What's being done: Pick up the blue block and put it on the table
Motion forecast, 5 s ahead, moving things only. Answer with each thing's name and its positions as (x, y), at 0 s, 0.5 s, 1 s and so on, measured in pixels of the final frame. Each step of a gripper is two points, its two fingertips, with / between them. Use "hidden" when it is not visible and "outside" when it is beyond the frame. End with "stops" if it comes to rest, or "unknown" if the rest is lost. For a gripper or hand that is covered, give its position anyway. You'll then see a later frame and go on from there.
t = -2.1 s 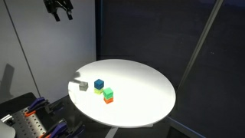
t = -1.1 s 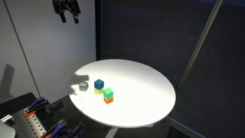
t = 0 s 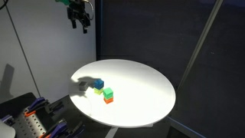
gripper: (84, 34)/(75, 29) (87, 38)/(77, 33) stops

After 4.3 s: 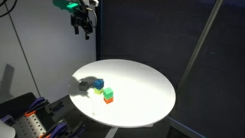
gripper: (87, 40)/(77, 35) (87, 40)/(77, 35) (87, 40)/(77, 35) (86, 40)/(77, 35) (87, 43)/(77, 39) (90, 49)/(80, 45) (93, 55)/(84, 51) (95, 61)/(86, 56) (95, 68)/(87, 63) (95, 71)/(87, 66) (95, 71)/(87, 66)

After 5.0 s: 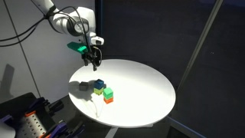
gripper: (95, 71)/(87, 66) (95, 71)/(87, 67) (97, 74)/(89, 70) (99, 77)/(91, 73) (101, 78)/(93, 73) (102, 80)/(94, 76) (103, 83)/(95, 78) (103, 85)/(96, 81) (102, 86)/(97, 84) stops

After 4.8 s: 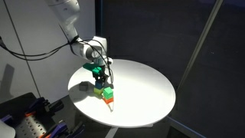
blue block: (100, 84) (98, 85) (97, 85) (98, 84) (101, 81) (105, 81) (107, 83) (107, 86) (107, 89) stops
gripper: (102, 85)/(98, 83) (101, 86)/(96, 84) (99, 87)/(94, 84) (101, 85)/(96, 83) (104, 81)/(99, 79) (107, 82)/(102, 80) (110, 83)/(105, 81) (111, 83)/(107, 81) (113, 82)/(105, 79) (113, 83)/(104, 79) (110, 80)/(101, 77)

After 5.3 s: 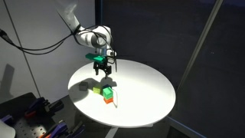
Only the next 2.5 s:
gripper: (106, 79)/(97, 75) (101, 76)/(92, 73) (97, 70)/(87, 67) (94, 67)/(84, 62) (93, 64)/(83, 59) (92, 65)/(84, 59)

